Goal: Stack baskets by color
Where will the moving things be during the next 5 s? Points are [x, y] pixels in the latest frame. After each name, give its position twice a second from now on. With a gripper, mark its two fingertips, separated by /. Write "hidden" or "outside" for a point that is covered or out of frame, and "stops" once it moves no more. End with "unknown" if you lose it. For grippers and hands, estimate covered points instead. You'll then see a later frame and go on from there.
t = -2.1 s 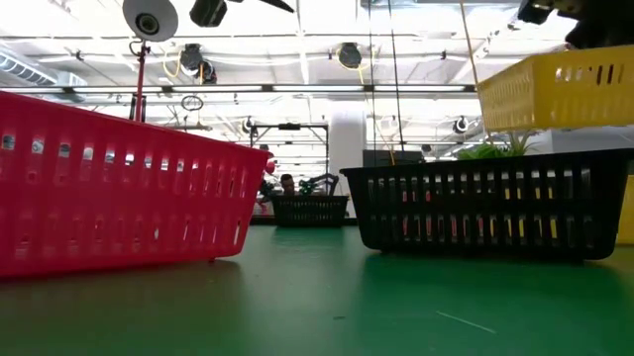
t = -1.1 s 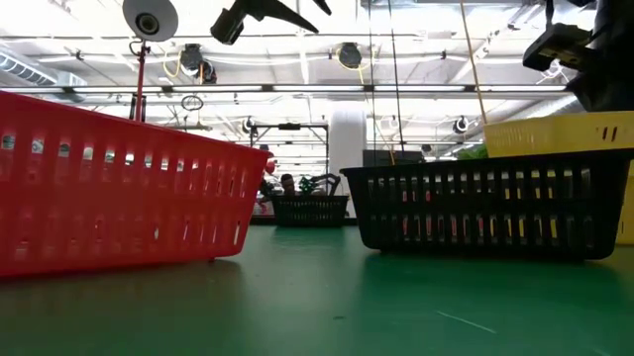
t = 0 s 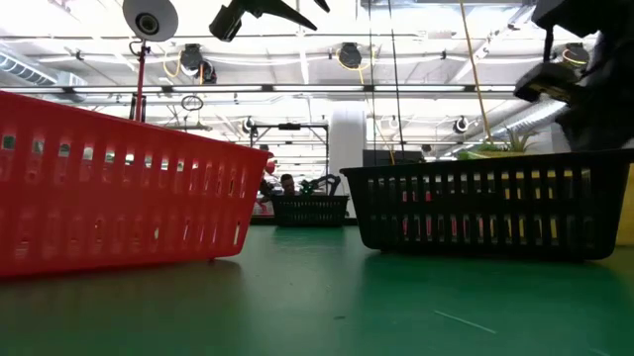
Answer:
yellow plastic basket: [555, 188] [542, 199] [539, 202] [539, 202] [539, 202] [539, 202] [543, 202] [551, 203] stops
yellow plastic basket: [561, 209] [543, 208] [539, 208] [539, 208] [539, 208] [539, 208] [543, 208] [551, 208] stops
robot's left gripper: [317, 28]/[329, 11] [317, 27]/[329, 11] [323, 10]/outside [377, 29]/[389, 10] [417, 65]/[431, 47] [409, 45]/[422, 26] [416, 33]/[429, 11] [421, 21]/outside [376, 14]/outside [312, 59]/[320, 45] [300, 68]/[310, 55]
robot's right gripper: [583, 165]/[582, 165] [583, 166]/[571, 162] [578, 150]/[563, 146] [532, 27]/[527, 31] [552, 29]/[552, 30] [582, 129]/[582, 129] [616, 158]/[616, 158] [618, 158]/[618, 158] [531, 99]/[531, 99] [457, 61]/[457, 61] [447, 112]/[448, 113]

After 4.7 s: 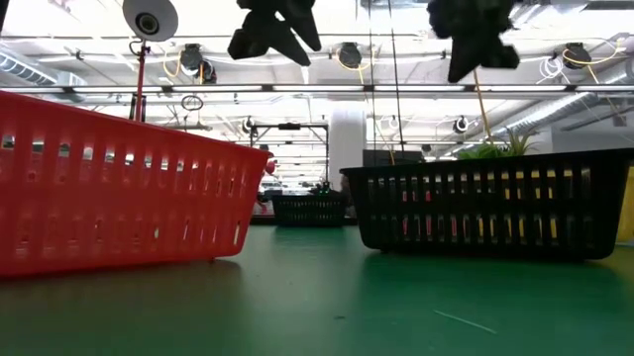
robot's left gripper: [307, 64]/[316, 50] [293, 73]/[304, 61] [290, 79]/[302, 69] [291, 81]/[303, 71] [291, 81]/[303, 72] [291, 79]/[303, 69] [292, 82]/[303, 73] stops
robot's right gripper: [453, 81]/[453, 81] [443, 123]/[441, 126] [452, 155]/[445, 159] [443, 155]/[437, 158] [443, 156]/[436, 158] [467, 168]/[458, 171] [483, 184]/[472, 186] [472, 189]/[469, 189] [463, 187]/[462, 187] [465, 184]/[455, 182] [457, 194]/[450, 192]

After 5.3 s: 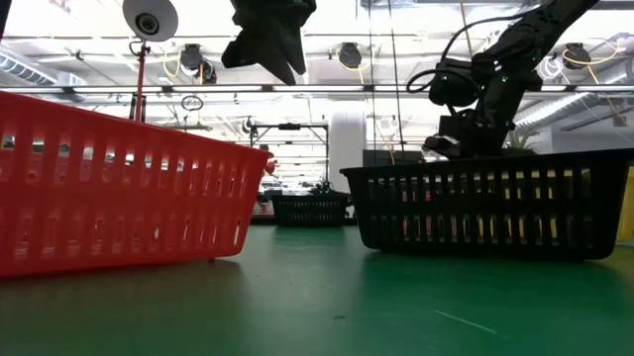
small red plastic basket: [438, 210] [414, 182] [394, 118] [389, 37] [382, 3] hidden hidden hidden hidden hidden hidden
robot's left gripper: [293, 84]/[302, 74] [281, 51]/[289, 42] [271, 27]/[277, 17] outside outside outside outside outside outside outside outside
robot's right gripper: [458, 197]/[457, 197] [439, 164]/[438, 164] [420, 107]/[419, 107] [430, 4]/[430, 4] outside outside outside outside outside outside outside

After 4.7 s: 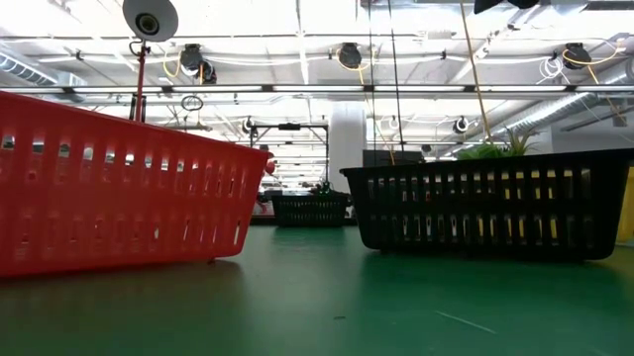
small red plastic basket: hidden hidden hidden [262, 28] [208, 39] [159, 53] [122, 87] [71, 137] [71, 166] [77, 186] [87, 202]
robot's left gripper: outside outside outside outside [155, 17]/[154, 17] [107, 23]/[105, 23] [78, 58]/[76, 58] [33, 108]/[32, 108] [24, 129]/[20, 130] [22, 150]/[16, 151] [47, 143]/[8, 152]
robot's right gripper: outside outside outside outside outside/[375, 7] outside outside outside outside outside outside

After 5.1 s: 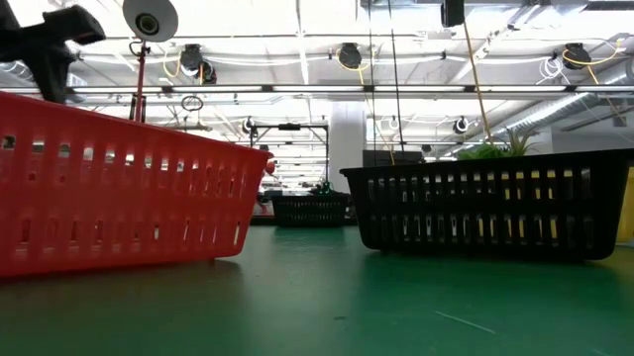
robot's left gripper: [60, 134]/[13, 146] [86, 51]/[45, 48] [43, 76]/[47, 75] [20, 119]/[21, 118] [15, 145]/[18, 145] [39, 158]/[41, 158] [61, 177]/[64, 178] [78, 179]/[80, 180] [87, 179]/[89, 179] [48, 169]/[48, 169] [60, 182]/[62, 182]

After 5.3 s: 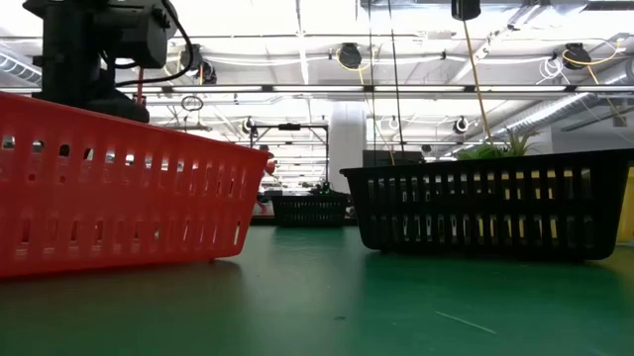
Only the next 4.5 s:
black plastic basket: [488, 206] [488, 206] [488, 206] [488, 206] [488, 206] [488, 206] [488, 205] [481, 204] [414, 116] [358, 44]
robot's left gripper: [73, 183]/[73, 183] [99, 124]/[100, 124] [126, 108]/[128, 107] [161, 92]/[163, 91] [169, 84]/[171, 82] [165, 78]/[167, 76] [164, 76]/[166, 74] [166, 77]/[167, 75] [167, 76]/[168, 74] [193, 61]/[194, 59]
robot's right gripper: outside outside outside [395, 47]/[407, 78] [396, 80]/[404, 109] [410, 116]/[411, 140] [443, 170]/[441, 181] [439, 193]/[440, 195] [390, 125]/[391, 126] [359, 50]/[359, 50]

